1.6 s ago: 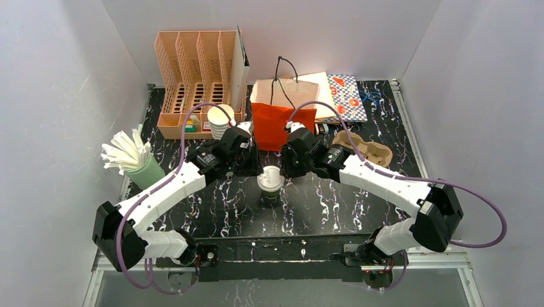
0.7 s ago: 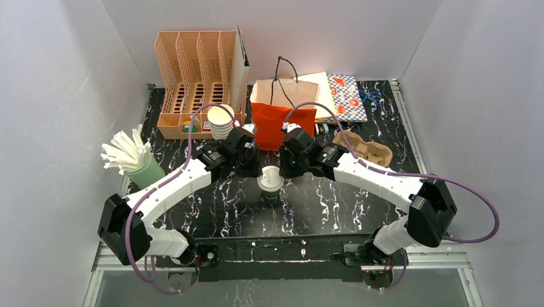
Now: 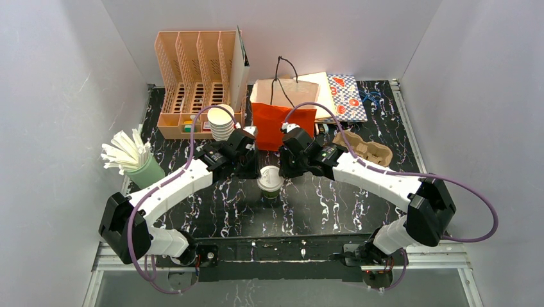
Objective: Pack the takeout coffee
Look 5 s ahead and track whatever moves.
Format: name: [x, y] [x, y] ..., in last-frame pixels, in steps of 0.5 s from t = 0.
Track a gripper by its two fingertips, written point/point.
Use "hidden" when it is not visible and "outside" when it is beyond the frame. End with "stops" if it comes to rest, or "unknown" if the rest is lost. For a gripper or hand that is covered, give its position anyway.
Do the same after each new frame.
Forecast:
robot's left gripper: [256, 174]/[259, 175] [256, 174]/[259, 175] [257, 174]/[259, 175] [257, 174]/[259, 175] [256, 174]/[259, 174] [257, 171]/[260, 171] [255, 166]/[261, 167] [239, 174]/[246, 175] [240, 177]/[246, 176] [243, 178]/[250, 177] [247, 178]/[253, 176]
robot's right gripper: [280, 173]/[282, 173] [280, 174]/[281, 173] [279, 174]/[280, 174] [279, 174]/[280, 174] [278, 174]/[280, 174] [278, 175]/[282, 174] [276, 171]/[284, 169] [264, 169]/[280, 155] [259, 174]/[272, 157] [260, 180]/[272, 163] [262, 180]/[275, 163]

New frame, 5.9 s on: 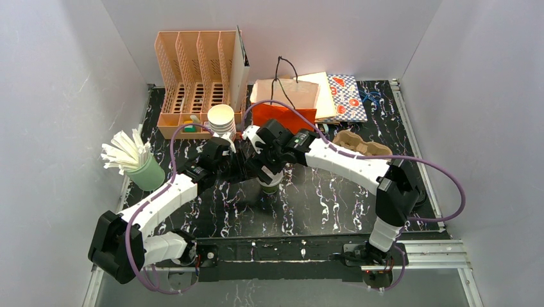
robot's left gripper: [249, 177]/[255, 175] [249, 177]/[255, 176] [250, 177]/[256, 175] [250, 176]/[256, 175] [250, 176]/[256, 175] [251, 175]/[257, 174] [246, 168]/[255, 167] [251, 167]/[254, 167] [255, 181]/[257, 181] [255, 179]/[257, 179] [260, 171]/[262, 170]
robot's right gripper: [261, 180]/[274, 162] [262, 180]/[274, 163] [262, 180]/[274, 164] [262, 180]/[274, 164] [262, 180]/[274, 164] [262, 179]/[276, 164] [256, 173]/[275, 159] [281, 166]/[291, 162] [281, 158]/[284, 157] [279, 167]/[283, 166] [281, 171]/[287, 171]

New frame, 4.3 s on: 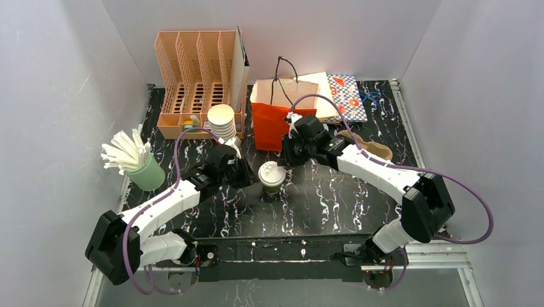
green coffee cup with white lid: [271, 177] [274, 176] [277, 177] [277, 177] [278, 177] [278, 177] [279, 178] [279, 178] [284, 170] [303, 144] [329, 123]
robot's left gripper: [256, 180]/[258, 180] [258, 173]/[260, 173] [264, 165]/[266, 165] [255, 165]/[258, 165] [254, 173]/[260, 172] [259, 172]/[263, 172] [260, 174]/[264, 174] [260, 176]/[263, 176] [247, 170]/[254, 170] [235, 128]/[256, 128] [241, 95]/[261, 93]
robot's right gripper: [278, 163]/[281, 162] [280, 169]/[285, 168] [284, 175]/[292, 175] [282, 171]/[302, 164] [271, 175]/[290, 162] [270, 177]/[289, 164] [270, 178]/[288, 166] [271, 177]/[288, 166] [273, 177]/[291, 166] [300, 140]/[324, 131] [324, 110]/[353, 105]

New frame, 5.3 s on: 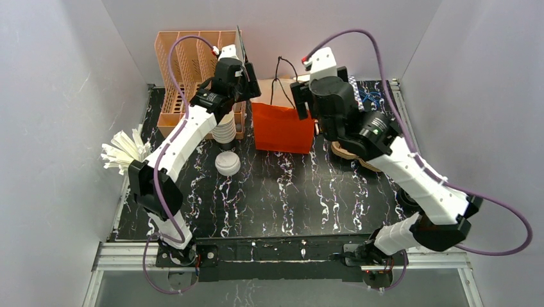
green coffee cup with white lid: hidden [294, 100] [287, 115] [280, 140] [284, 153] [288, 155] [290, 156] [291, 162] [292, 163] [290, 167] hidden
orange paper bag: [284, 117] [284, 118] [283, 125] [281, 143] [283, 156] [285, 160] [286, 160] [286, 160] [286, 156] stops
robot's left gripper: [238, 91]/[256, 88] [250, 98]/[258, 98] [256, 97]/[257, 97] [266, 108]/[267, 108] [267, 122]/[268, 122] [266, 124]/[267, 124] [264, 124]/[265, 124] [263, 124]/[264, 124] [264, 121]/[264, 121] [268, 121]/[269, 121] [279, 125]/[279, 125]
robot's right gripper: [304, 97]/[332, 88] [300, 88]/[325, 80] [283, 111]/[304, 102] [269, 147]/[288, 133] [279, 156]/[299, 141] [279, 156]/[299, 143] [282, 159]/[301, 146] [287, 170]/[305, 157] [288, 171]/[305, 158] [289, 170]/[308, 157] [281, 173]/[299, 159]

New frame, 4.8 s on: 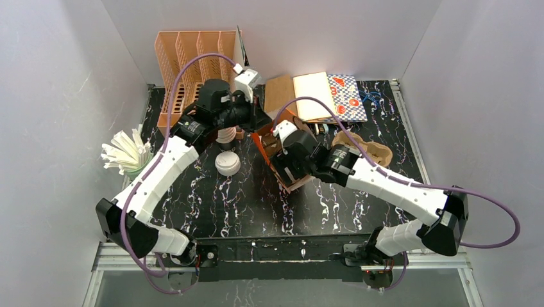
green coffee cup with white lid: [289, 170] hidden [293, 182] [301, 185] [308, 183] [311, 182] hidden hidden hidden hidden hidden
orange paper bag: [285, 153] [291, 160] [295, 167] [307, 172] [314, 180] [315, 182] [312, 180] [309, 177] [306, 175] stops
robot's left gripper: [271, 119]/[271, 120] [276, 130]/[277, 131] [281, 137]/[282, 138] [299, 142]/[300, 143] [310, 153]/[310, 154] [306, 153]/[306, 154] [305, 157]/[306, 158] [306, 157]/[306, 158] [305, 157]/[305, 158] [304, 155]/[304, 156] [306, 144]/[307, 145]
robot's right gripper: [282, 173]/[300, 159] [285, 175]/[305, 162] [289, 190]/[309, 176] [295, 193]/[315, 180] [300, 192]/[321, 181] [302, 189]/[324, 179] [299, 189]/[320, 179] [297, 185]/[317, 175] [296, 186]/[316, 176] [293, 184]/[313, 173] [289, 183]/[309, 171]

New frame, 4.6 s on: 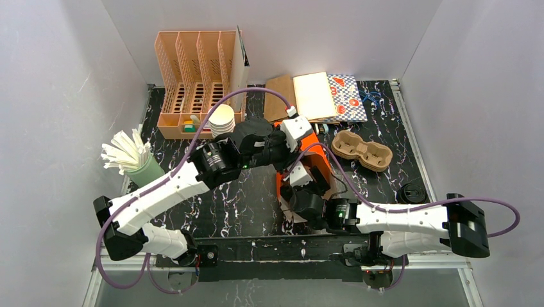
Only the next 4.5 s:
green coffee cup with white lid: hidden hidden hidden hidden hidden hidden hidden [291, 187] hidden [276, 166]
orange paper bag: [303, 175] [304, 175] [302, 176] [304, 178] [302, 179] [300, 179] [299, 179] [296, 175] [296, 173] [290, 166]
robot's left gripper: [304, 153]/[304, 154] [306, 143]/[307, 144] [304, 144]/[305, 145] [298, 144]/[299, 144] [292, 142]/[293, 142] [288, 138]/[289, 139] [288, 138]/[288, 138] [286, 138]/[286, 138] [278, 133]/[279, 133] [269, 136]/[270, 137]
robot's right gripper: [293, 184]/[312, 173] [289, 185]/[310, 173] [290, 195]/[311, 184] [293, 205]/[314, 194] [292, 204]/[311, 192] [291, 203]/[309, 191] [291, 202]/[309, 191] [285, 200]/[306, 187] [281, 185]/[302, 171] [286, 182]/[301, 169]

